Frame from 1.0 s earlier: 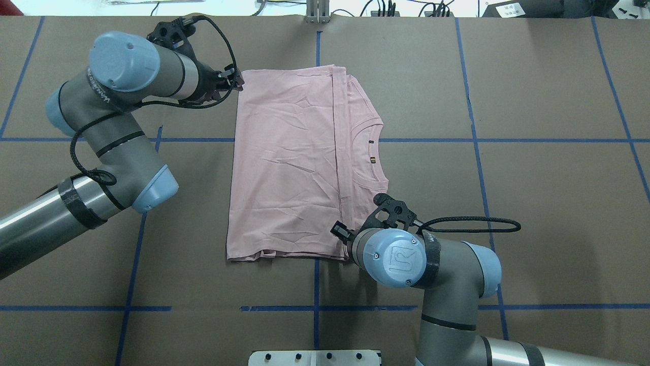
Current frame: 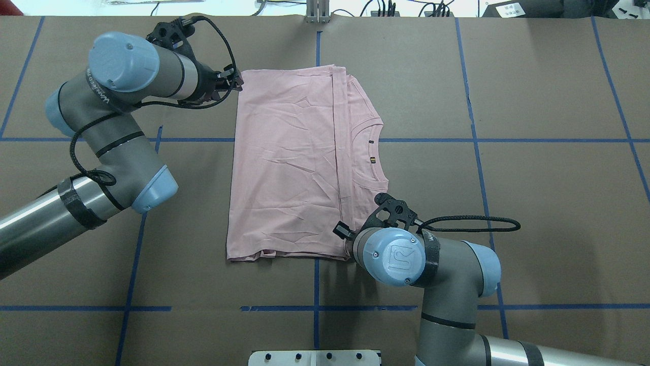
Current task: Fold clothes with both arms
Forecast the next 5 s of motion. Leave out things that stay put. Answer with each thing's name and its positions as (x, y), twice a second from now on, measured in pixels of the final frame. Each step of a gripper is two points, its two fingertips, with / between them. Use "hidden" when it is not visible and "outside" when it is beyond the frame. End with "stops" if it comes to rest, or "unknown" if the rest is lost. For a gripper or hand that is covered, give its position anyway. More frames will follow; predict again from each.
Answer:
pink shirt: (302, 164) (302, 164) (302, 164) (302, 164) (302, 164) (303, 165) (303, 165) (304, 167) (309, 175) (314, 183) (317, 176)
robot's left gripper: (220, 96)/(240, 87) (216, 100)/(236, 90) (213, 150)/(235, 139) (220, 232)/(242, 219) (224, 254)/(244, 243) (226, 261)/(244, 252) (227, 263)/(240, 256) (239, 258)/(240, 258) (231, 265)/(232, 265) (246, 213)/(247, 213) (245, 156)/(245, 155)
robot's right gripper: (349, 238)/(362, 246) (353, 241)/(354, 241) (353, 238)/(353, 238) (354, 238)/(354, 238) (354, 238)/(354, 238) (353, 238)/(353, 238) (353, 238)/(353, 238) (351, 237)/(351, 237) (364, 262)/(365, 262) (362, 218)/(362, 218) (357, 155)/(357, 156)

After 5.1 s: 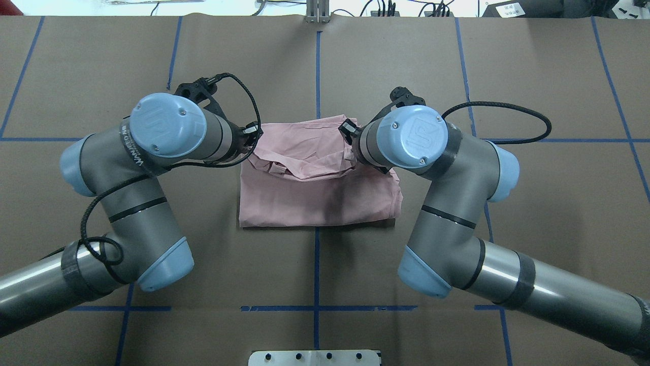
robot's left gripper: (246, 148)/(247, 148) (242, 120)/(243, 119) (215, 94)/(236, 89) (193, 86)/(215, 82) (93, 62)/(114, 66) outside outside outside outside outside outside
robot's right gripper: (356, 149)/(357, 149) (355, 122)/(355, 123) (359, 82)/(379, 97) (399, 59)/(428, 80) (512, 58)/(545, 67) (625, 66)/outside outside outside outside outside outside

